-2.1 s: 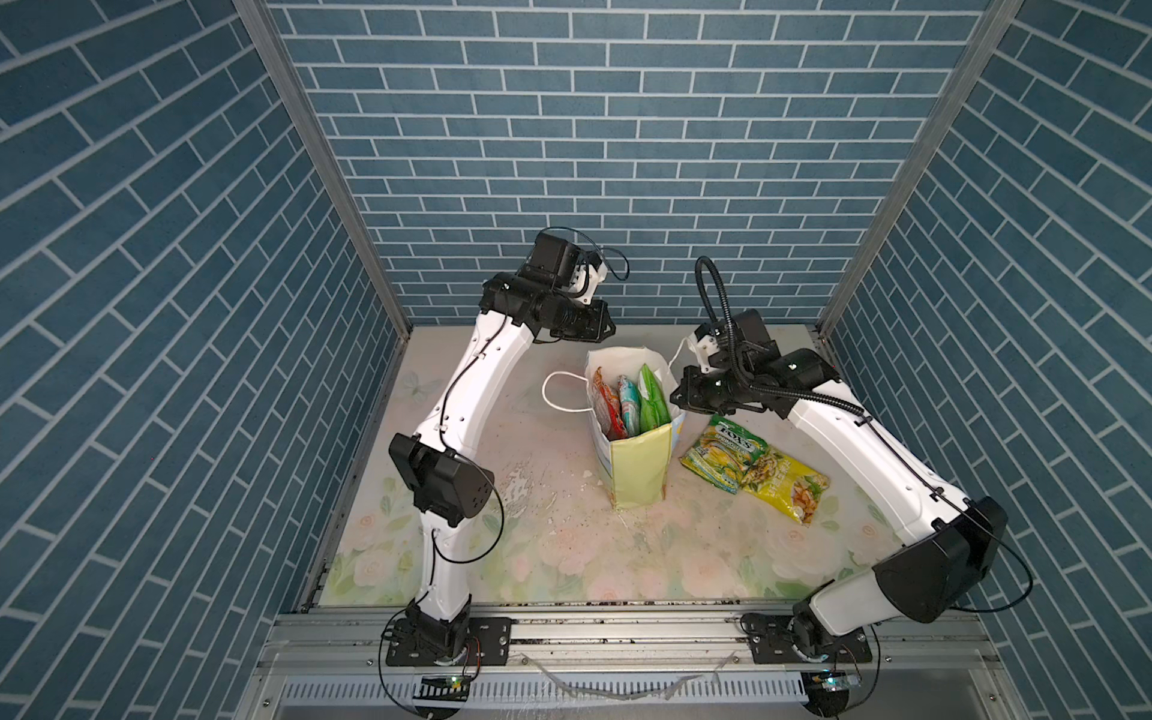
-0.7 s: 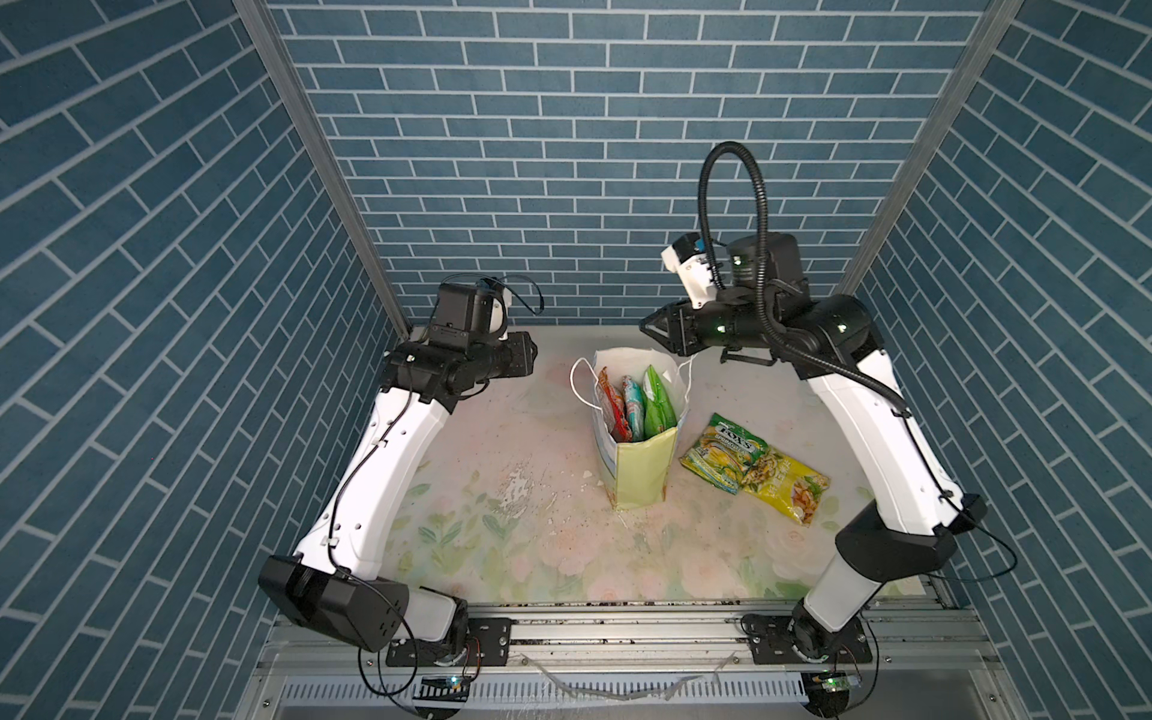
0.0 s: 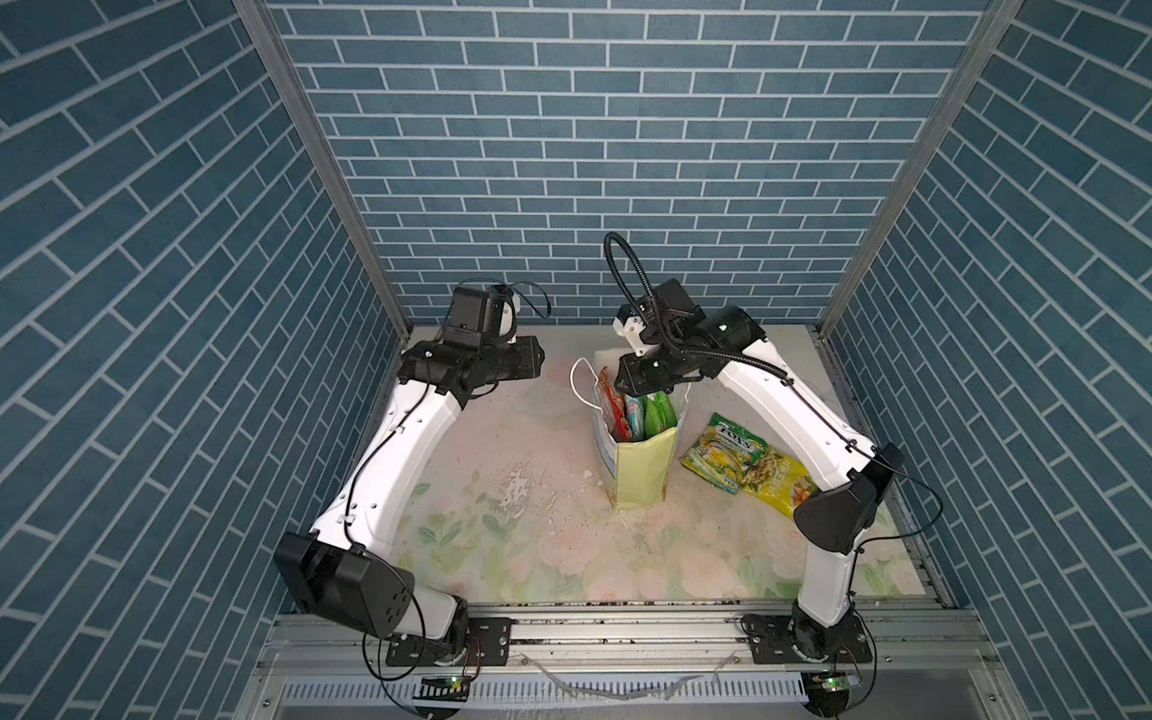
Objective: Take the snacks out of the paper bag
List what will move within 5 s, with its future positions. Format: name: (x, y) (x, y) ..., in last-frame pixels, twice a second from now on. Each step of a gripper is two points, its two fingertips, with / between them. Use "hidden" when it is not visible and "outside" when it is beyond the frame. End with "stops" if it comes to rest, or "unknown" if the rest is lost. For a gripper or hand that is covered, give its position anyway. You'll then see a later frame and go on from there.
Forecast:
teal Fox's candy packet: (634, 409) (634, 409) (634, 409) (634, 409) (634, 409) (634, 412) (635, 414) (635, 413) (634, 409) (641, 377) (653, 327)
right gripper: (617, 383)/(626, 394) (613, 383)/(624, 395) (612, 381)/(625, 393) (621, 376)/(635, 385) (621, 392)/(636, 400) (623, 397)/(637, 404) (623, 402)/(634, 407) (625, 400)/(632, 404) (626, 388)/(633, 393) (639, 355)/(645, 361) (660, 308)/(664, 315)

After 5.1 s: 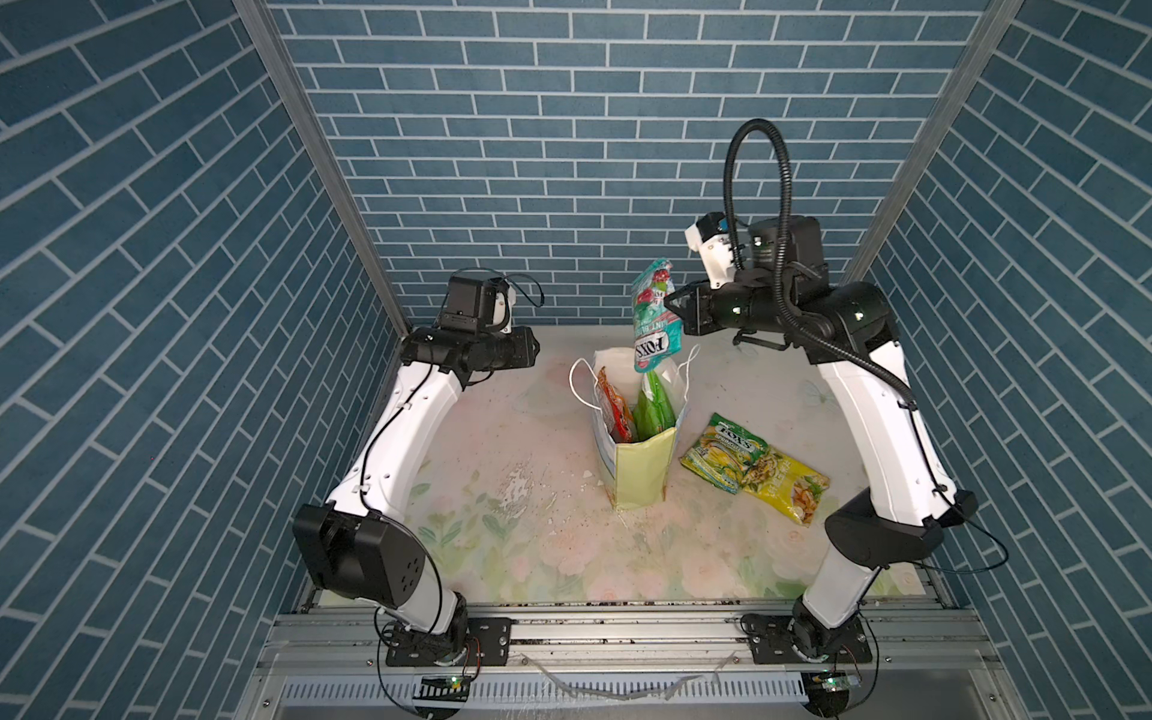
teal Fox's candy packet: (655, 317) (716, 335) (748, 390) (704, 390) (692, 407) (699, 418) stops
left gripper: (540, 342)/(536, 356) (537, 340)/(533, 355) (535, 341)/(532, 355) (541, 332)/(537, 349) (559, 322)/(554, 340) (613, 342)/(605, 359) (622, 358)/(611, 374) (610, 379)/(599, 395) (611, 392)/(599, 405) (608, 396)/(598, 404) (597, 384)/(588, 392)
right gripper: (664, 299)/(668, 306) (726, 316)/(728, 325) (752, 365)/(754, 374) (712, 369)/(715, 376) (700, 385)/(704, 393) (712, 403)/(719, 417) (725, 381)/(734, 393) (729, 390)/(738, 403) (733, 395)/(742, 408) (719, 426)/(729, 437) (686, 445)/(697, 455)

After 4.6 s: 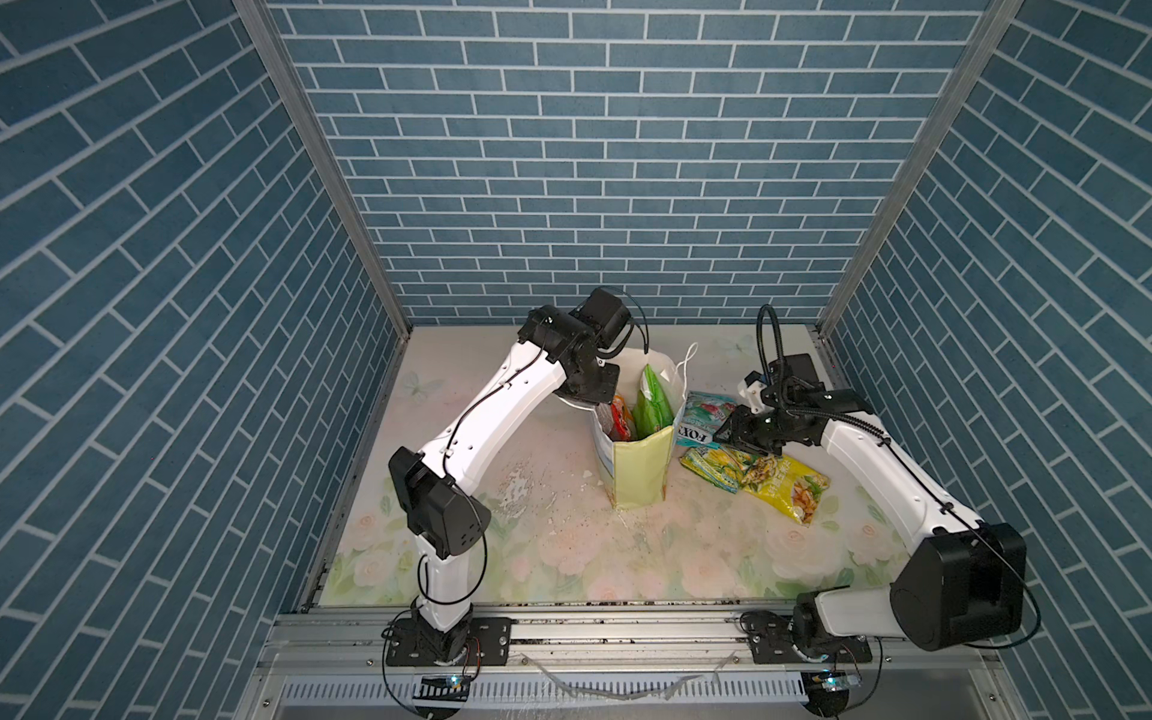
paper bag: (637, 427) (630, 425) (616, 423) (603, 418) (603, 418) (603, 418) (609, 418) (629, 422) stops
bright green snack packet: (653, 403) (650, 401) (641, 400) (630, 396) (630, 396) (630, 396) (634, 399) (651, 407) stops
red snack packet: (617, 419) (610, 418) (599, 407) (589, 401) (589, 401) (589, 401) (592, 401) (611, 407) stops
left gripper: (607, 396)/(598, 403) (594, 382)/(585, 389) (596, 356)/(587, 362) (587, 349)/(578, 355) (578, 355)/(567, 365) (584, 371)/(573, 380) (591, 382)/(581, 389) (621, 382)/(612, 391) (650, 387)/(641, 396) (677, 393)/(668, 404) (671, 385)/(661, 396)
right gripper: (715, 434)/(725, 445) (679, 448)/(689, 457) (655, 439)/(664, 448) (644, 432)/(655, 443) (709, 356)/(718, 369) (652, 331)/(663, 343) (637, 385)/(647, 395) (658, 421)/(668, 429) (670, 420)/(678, 428) (677, 412)/(685, 421) (672, 403)/(680, 412)

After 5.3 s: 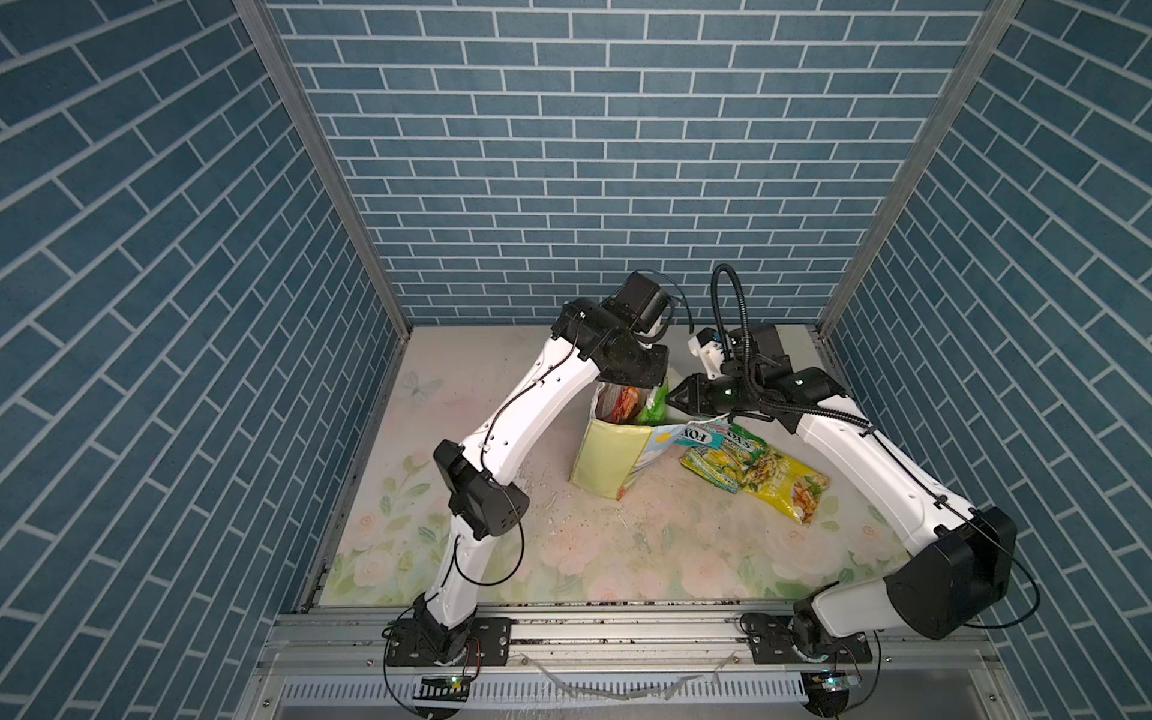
paper bag: (634, 425) (620, 421) (607, 418) stops
left gripper: (662, 378)/(652, 389) (649, 378)/(637, 388) (635, 378)/(623, 387) (637, 383)/(623, 392) (628, 382)/(614, 389) (628, 380)/(616, 387) (626, 380)/(617, 383) (628, 371)/(617, 378) (630, 351)/(619, 361) (594, 357)/(582, 370) (592, 373)/(580, 386)
right gripper: (668, 398)/(675, 407) (693, 362)/(702, 374) (718, 326)/(729, 342) (722, 335)/(733, 351) (725, 340)/(734, 356) (727, 342)/(736, 358) (727, 346)/(736, 360) (727, 346)/(736, 360) (723, 343)/(732, 359) (699, 336)/(709, 352) (696, 354)/(705, 368)

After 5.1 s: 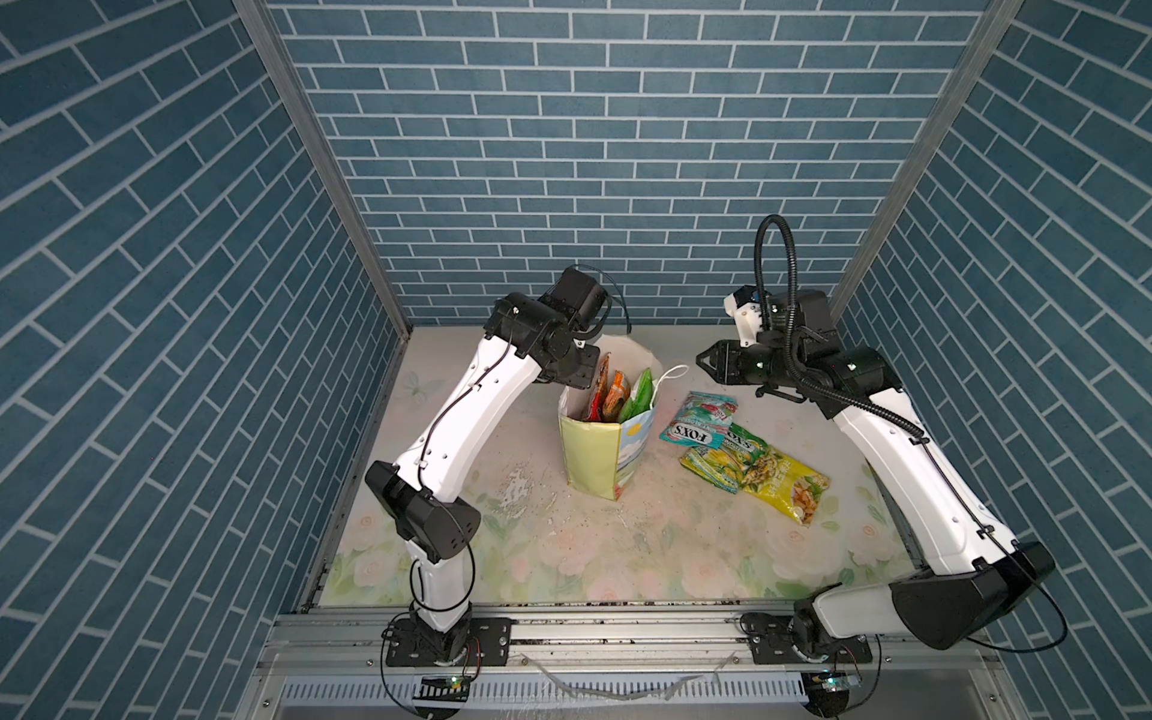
paper bag: (607, 416) (607, 416) (605, 414) (596, 404) (578, 387) (593, 392) (614, 402) stops
orange snack packet: (616, 394) (616, 394) (612, 392) (610, 382) (583, 365) (598, 380) (625, 399) stops
bright green snack packet: (637, 394) (637, 394) (634, 394) (621, 390) (596, 371) (613, 383) (639, 404) (644, 412) stops
red snack packet: (598, 394) (598, 394) (596, 392) (592, 383) (565, 374) (584, 387) (614, 404) (621, 411) (627, 413) (625, 410) (619, 406)
left gripper: (594, 376)/(581, 389) (592, 376)/(581, 385) (590, 371)/(581, 378) (595, 361)/(586, 369) (581, 351)/(572, 358) (607, 360)/(598, 367) (642, 380)/(633, 388) (648, 387)/(639, 396) (651, 386)/(642, 393) (646, 381)/(637, 388) (639, 377)/(630, 384)
right gripper: (697, 358)/(706, 373) (704, 362)/(713, 376) (675, 450)/(686, 457) (641, 445)/(653, 454) (605, 418)/(616, 427) (645, 399)/(656, 410) (694, 380)/(704, 392) (669, 397)/(679, 408) (648, 394)/(658, 405) (636, 393)/(645, 404) (629, 392)/(637, 401)

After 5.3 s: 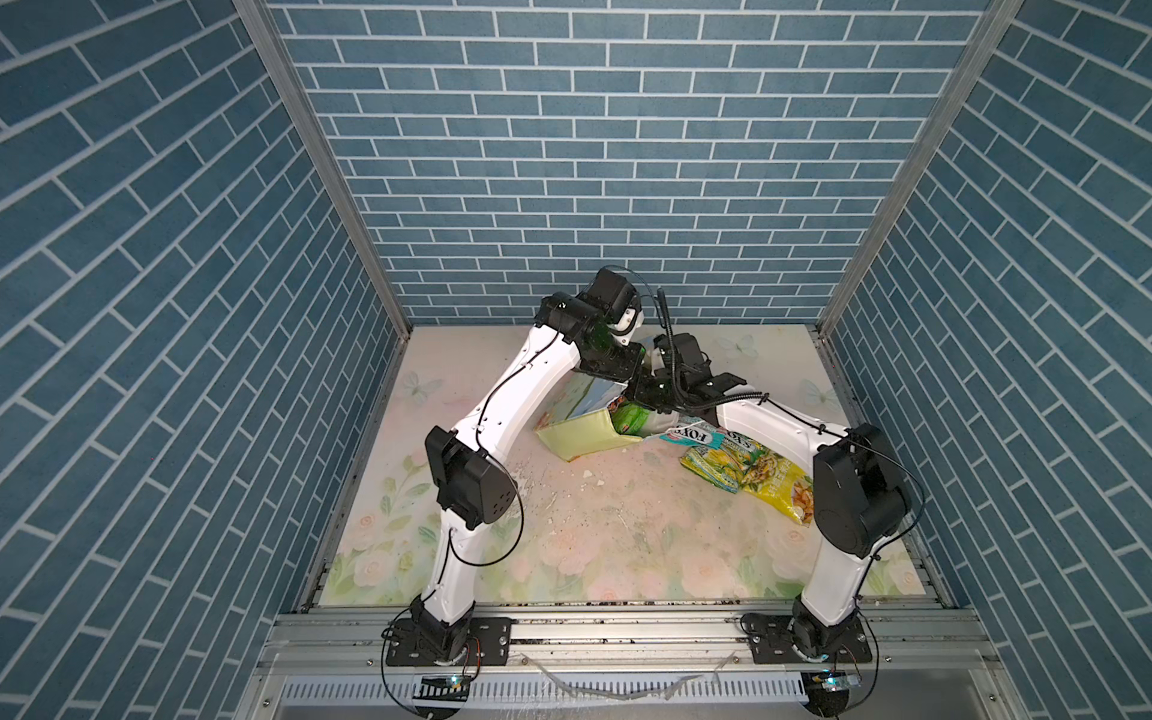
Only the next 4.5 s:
orange snack packet: (626, 396) (623, 389) (627, 376) (639, 364) (656, 351) (720, 329) (729, 413) (704, 444) (674, 451) (655, 464)
right gripper: (625, 391)/(632, 400) (625, 386)/(630, 393) (637, 370)/(641, 377) (652, 355)/(656, 362) (672, 338)/(676, 345) (729, 317)/(733, 324) (738, 400)/(740, 409) (709, 427)/(712, 435) (683, 436)/(687, 444) (675, 459)/(680, 466)

